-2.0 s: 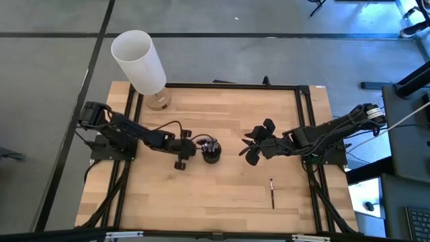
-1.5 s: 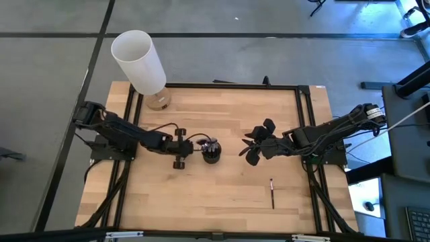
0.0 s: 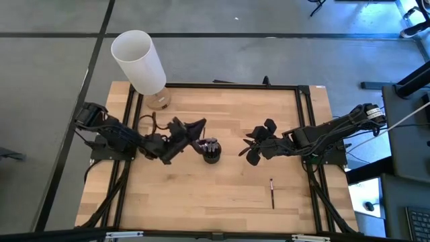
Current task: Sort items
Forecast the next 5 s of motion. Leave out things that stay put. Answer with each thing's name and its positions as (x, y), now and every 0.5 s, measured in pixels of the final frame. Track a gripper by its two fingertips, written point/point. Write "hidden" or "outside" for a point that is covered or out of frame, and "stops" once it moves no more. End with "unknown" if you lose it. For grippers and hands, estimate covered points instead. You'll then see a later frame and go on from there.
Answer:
thin dark makeup brush: (204, 132) (212, 142) (212, 145) stops
robot's left gripper: (205, 119)/(205, 119) (212, 134)/(212, 134) (212, 134)/(215, 137) (206, 138)/(211, 143) (212, 152)/(214, 158) (207, 145)/(208, 150) (198, 146)/(199, 150) stops
robot's right gripper: (244, 140)/(246, 135) (243, 140)/(246, 135) (244, 140)/(246, 136) (242, 140)/(245, 136) (248, 156)/(251, 153) (267, 156)/(270, 153) (274, 160)/(278, 157) (269, 178)/(275, 175) (269, 183)/(275, 180) (272, 182)/(272, 182) (253, 165)/(253, 165)

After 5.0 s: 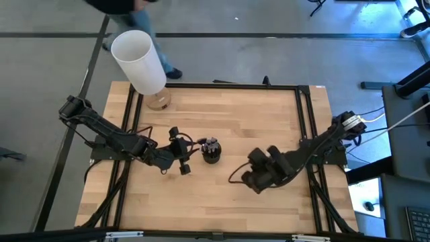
black makeup brush with silver ferrule: hidden (216, 140) (214, 142) (211, 145) stops
robot's left gripper: (198, 143)/(199, 148) (198, 141)/(199, 146) (197, 140)/(199, 144) (197, 139)/(199, 143) (191, 138)/(192, 142) (181, 128)/(182, 133) (178, 120)/(179, 125) (178, 118)/(178, 122) (174, 118)/(175, 121) (170, 117)/(171, 121) (172, 127)/(173, 130)
robot's right gripper: (253, 165)/(253, 165) (222, 137)/(222, 137) (212, 130)/(212, 130) (210, 135)/(214, 130) (221, 149)/(222, 142) (235, 158)/(235, 156) (256, 144)/(255, 142) (261, 141)/(261, 140) (267, 140)/(267, 140) stops

